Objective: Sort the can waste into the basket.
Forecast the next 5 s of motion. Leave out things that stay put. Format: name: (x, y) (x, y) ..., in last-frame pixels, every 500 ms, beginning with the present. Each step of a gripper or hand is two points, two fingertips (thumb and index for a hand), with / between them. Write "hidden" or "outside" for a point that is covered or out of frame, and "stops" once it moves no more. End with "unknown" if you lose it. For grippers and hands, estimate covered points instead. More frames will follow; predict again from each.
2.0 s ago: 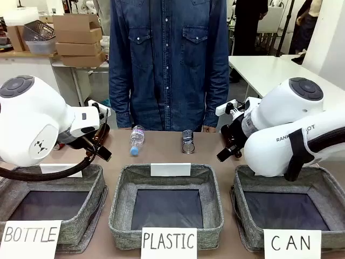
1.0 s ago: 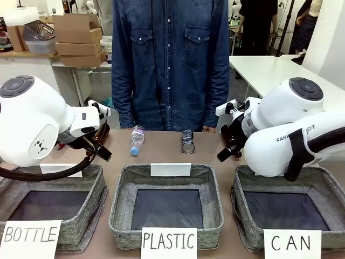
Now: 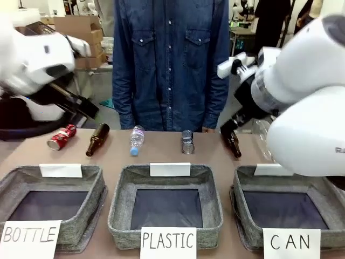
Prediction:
brown glass bottle: (98, 139) (98, 139) (98, 139) (98, 139) (98, 139) (98, 139) (119, 110) (140, 81) (139, 82) (105, 125) (70, 169)
hand on the left: outside outside outside outside outside (111, 114)/(99, 122) (125, 91)/(125, 100) (138, 69)/(151, 78) (135, 72)/(150, 82) (105, 114)/(111, 125) (75, 156)/(71, 167)
robot's left gripper: (96, 121)/(70, 109) (100, 118)/(74, 110) (36, 54)/(39, 74) outside/(20, 81) (31, 94)/(43, 117) (22, 87)/(38, 112) (24, 89)/(38, 114) outside/(20, 104) outside/(12, 120) (3, 82)/(20, 113) outside
robot's right gripper: (247, 114)/(224, 130) (247, 114)/(223, 126) (268, 86)/(251, 67) (286, 84)/(284, 52) (259, 123)/(262, 101) stops

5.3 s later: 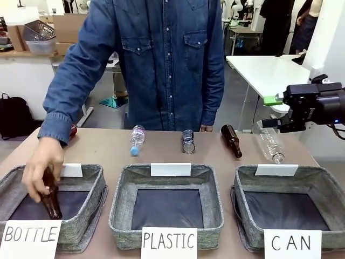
brown glass bottle: (50, 195) (44, 201) (40, 205) stops
brown glass bottle: (231, 140) (231, 140) (231, 140) (231, 140) (231, 140) (231, 140) (231, 140) (230, 140) (201, 103) (162, 52) (164, 49)
hand on the left: (57, 181)/(47, 193) (70, 154)/(53, 161) (85, 133)/(65, 137) (109, 136)/(97, 142) (128, 138)/(124, 147) outside outside outside outside outside (149, 77)/(144, 96)
hand on the right: (200, 134)/(203, 144) (198, 135)/(201, 145) (196, 135)/(199, 146) (192, 135)/(195, 145) (189, 135)/(192, 145) (192, 134)/(196, 145) (207, 131)/(214, 138) (222, 132)/(236, 135) (198, 100)/(200, 105) (169, 47)/(150, 55) (173, 43)/(151, 51)
robot's left gripper: outside outside outside outside (26, 122)/(3, 137) (41, 118)/(20, 126) (49, 117)/(30, 119) (55, 130)/(40, 130) (64, 137)/(52, 136) (66, 142)/(61, 141) (63, 141)/(62, 141)

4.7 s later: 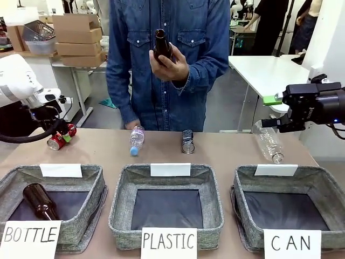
red soda can: (63, 137) (59, 134) (51, 122) hidden hidden hidden hidden (35, 117) (99, 127) (120, 131) (158, 137)
brown glass bottle: (163, 50) (164, 48) (161, 41) (115, 91) (78, 136) (74, 160) (70, 184) (68, 199) stops
hand on the left: (141, 131)/(135, 140) (155, 41)/(150, 67) (154, 39)/(176, 54) (119, 90)/(116, 104) (93, 130)/(73, 143) (108, 130)/(93, 141) (122, 129)/(113, 138) (130, 128)/(126, 137) outside outside outside
hand on the right: (170, 43)/(150, 51) (175, 42)/(151, 50) (186, 57)/(157, 79) (194, 100)/(183, 116) (199, 134)/(203, 145) (197, 135)/(200, 145) (194, 136)/(197, 146) (192, 136)/(195, 146) (190, 135)/(193, 145) (192, 135)/(195, 145) (194, 136)/(197, 146)
robot's left gripper: (65, 141)/(61, 141) (62, 139)/(60, 139) (56, 127)/(51, 128) (33, 120)/(33, 121) outside outside outside (65, 130)/(70, 133) (129, 135)/(131, 135) (118, 138)/(121, 138) (162, 140)/(163, 136)
robot's right gripper: (261, 124)/(263, 101) (261, 124)/(263, 101) (261, 124)/(263, 101) (261, 123)/(263, 101) (261, 123)/(263, 101) (261, 123)/(263, 101) (261, 123)/(263, 101) (335, 92)/(334, 67) outside outside outside

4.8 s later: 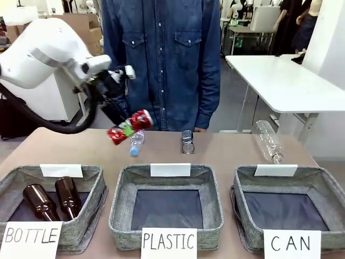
red soda can: (130, 127) (201, 153) (236, 145) (249, 141) (288, 148) (306, 172) (277, 204) (275, 206) stops
small plastic bottle with blue cap: (137, 140) (137, 140) (143, 132) (155, 87) hidden (164, 66) (164, 66) hidden (163, 67) (161, 88) (158, 109)
hand on the left: outside (144, 122)/(133, 129) (150, 124)/(136, 134) (150, 80)/(162, 93) (152, 66)/(172, 80) outside outside outside (153, 63)/(174, 73) (151, 73)/(168, 82) (148, 83)/(162, 92)
robot's left gripper: (133, 135)/(136, 133) (200, 164)/(201, 156) (232, 157)/(235, 150) (248, 149)/(251, 143) (279, 152)/(280, 145) (299, 183)/(304, 169) (292, 183)/(301, 163) (296, 186)/(305, 164) (293, 200)/(280, 162) (220, 183)/(201, 148) (224, 154)/(200, 129)

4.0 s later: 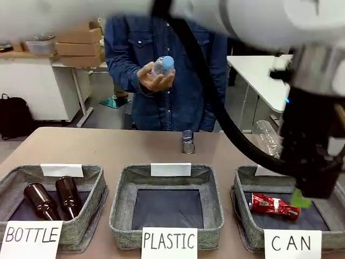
small plastic bottle with blue cap: (163, 67) (161, 88) (158, 109) (155, 130) (153, 151) (150, 172) (148, 193) (146, 209) stops
hand on the left: (153, 63)/(174, 73) (151, 73)/(168, 82) (148, 83)/(162, 92) (146, 92)/(156, 102) (144, 102)/(149, 111) (142, 112)/(143, 121) (139, 122)/(137, 130) (136, 131)/(130, 139) (128, 135)/(124, 145) (134, 134)/(130, 145) (137, 134)/(132, 145)
hand on the right: outside outside outside outside outside outside outside (190, 135)/(193, 145) (187, 134)/(190, 144) (191, 135)/(195, 145) (194, 122)/(193, 129)
robot's left gripper: (293, 200)/(280, 162) (220, 183)/(201, 148) (224, 154)/(200, 129) (114, 101)/(99, 103) (114, 101)/(99, 103) (114, 101)/(99, 103) (114, 101)/(99, 103) (81, 97)/(73, 105) (37, 67)/(50, 99) (41, 53)/(54, 90) (41, 60)/(54, 95)
robot's right gripper: outside outside outside (303, 94)/(307, 65) (298, 81)/(308, 42) (285, 92)/(291, 56) (281, 97)/(288, 60) (278, 101)/(285, 64) stops

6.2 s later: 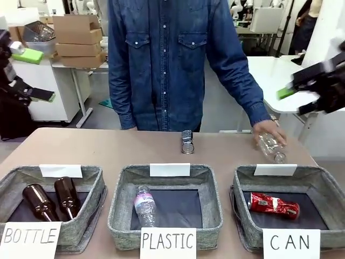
small plastic bottle with blue cap: (146, 209) (146, 209) (146, 209) (146, 209) (146, 209) (143, 207) (139, 202) (140, 202) stops
large clear plastic bottle: (271, 145) (219, 95) (177, 58) (174, 76) (170, 167) (170, 203) stops
hand on the left: (138, 134)/(134, 145) (138, 134)/(134, 145) (138, 134)/(134, 145) (137, 134)/(133, 145) (137, 133)/(133, 143) (137, 133)/(133, 143) (134, 134)/(131, 144) (132, 135)/(128, 145) (129, 135)/(126, 145) (130, 135)/(126, 145) (139, 135)/(135, 145)
hand on the right: (257, 144)/(284, 145) (221, 94)/(214, 101) (192, 57)/(158, 70) (191, 72)/(157, 94) (166, 149)/(178, 181) (170, 164)/(186, 182) (181, 130)/(195, 145) (185, 130)/(195, 143) (189, 130)/(194, 142) (194, 134)/(198, 144) outside
robot's right gripper: (297, 112)/(278, 95) outside/(330, 88) outside/(324, 94) (339, 113)/(317, 97) (295, 123)/(273, 110) (299, 119)/(278, 105) (286, 125)/(265, 113) (236, 135)/(215, 127) (218, 135)/(197, 128) (211, 139)/(190, 135) (200, 144)/(181, 143)

